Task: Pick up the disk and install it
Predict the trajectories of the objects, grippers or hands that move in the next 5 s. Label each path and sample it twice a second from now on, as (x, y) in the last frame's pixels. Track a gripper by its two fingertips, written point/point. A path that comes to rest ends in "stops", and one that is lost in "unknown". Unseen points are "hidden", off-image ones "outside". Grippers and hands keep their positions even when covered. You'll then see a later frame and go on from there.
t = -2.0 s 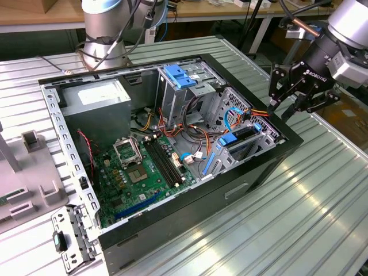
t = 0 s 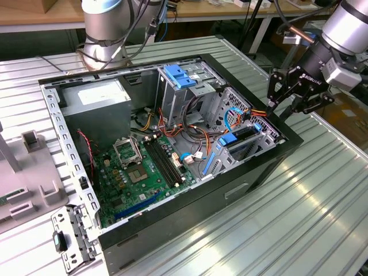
gripper: (272, 110)/(285, 115) (272, 111)/(285, 115) (274, 112)/(282, 115) (276, 113)/(280, 114) (276, 113)/(280, 114) (278, 110)/(281, 112) (276, 107)/(279, 108) (274, 105)/(277, 107) (274, 105)/(276, 106) stops

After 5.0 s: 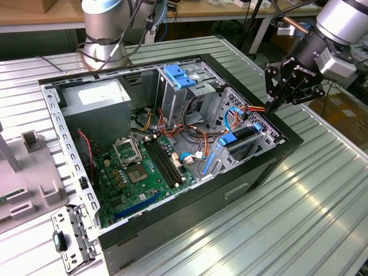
black SATA power connector with coloured wires: (268, 110) (265, 111) (263, 111) (261, 112) (260, 113) (258, 114) (256, 114) (254, 115) (251, 117) (248, 118) (246, 118)
gripper: (271, 106)/(274, 107) (269, 108)/(272, 109) (267, 109)/(270, 110) (266, 109)/(268, 110) (264, 110)/(267, 111) (263, 111)/(265, 112) (261, 111)/(264, 113) (258, 112)/(261, 113) (256, 114)/(258, 115) (253, 115)/(256, 116) (251, 116)/(254, 117)

